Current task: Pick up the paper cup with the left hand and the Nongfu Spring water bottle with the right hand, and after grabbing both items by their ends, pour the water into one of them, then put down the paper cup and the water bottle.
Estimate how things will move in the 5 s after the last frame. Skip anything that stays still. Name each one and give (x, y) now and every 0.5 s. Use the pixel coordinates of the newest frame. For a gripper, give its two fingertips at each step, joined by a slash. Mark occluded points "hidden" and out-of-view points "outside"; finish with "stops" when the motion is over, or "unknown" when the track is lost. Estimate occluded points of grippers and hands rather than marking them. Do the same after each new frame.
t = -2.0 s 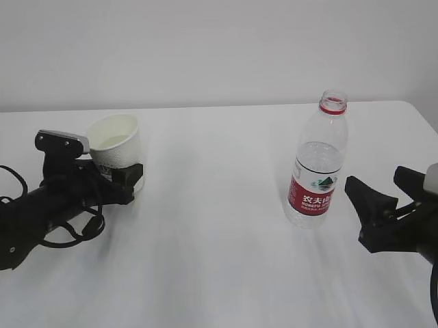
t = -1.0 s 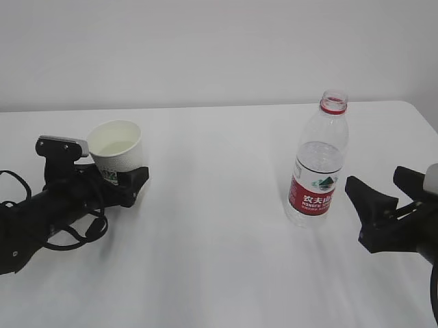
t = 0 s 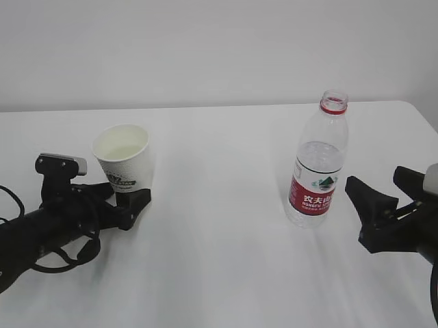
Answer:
robot's left gripper: (116, 190)/(148, 196) (109, 186)/(141, 191) (100, 181)/(133, 186) (89, 172)/(123, 176) (65, 142)/(102, 147) (32, 121)/(72, 127) outside/(33, 112) outside outside outside outside
robot's right gripper: (352, 187)/(393, 177) (352, 187)/(393, 177) (351, 187)/(393, 177) (353, 179)/(395, 168) (374, 153)/(414, 144) (378, 118)/(419, 111) (390, 62)/(435, 52) (429, 39)/outside outside outside outside

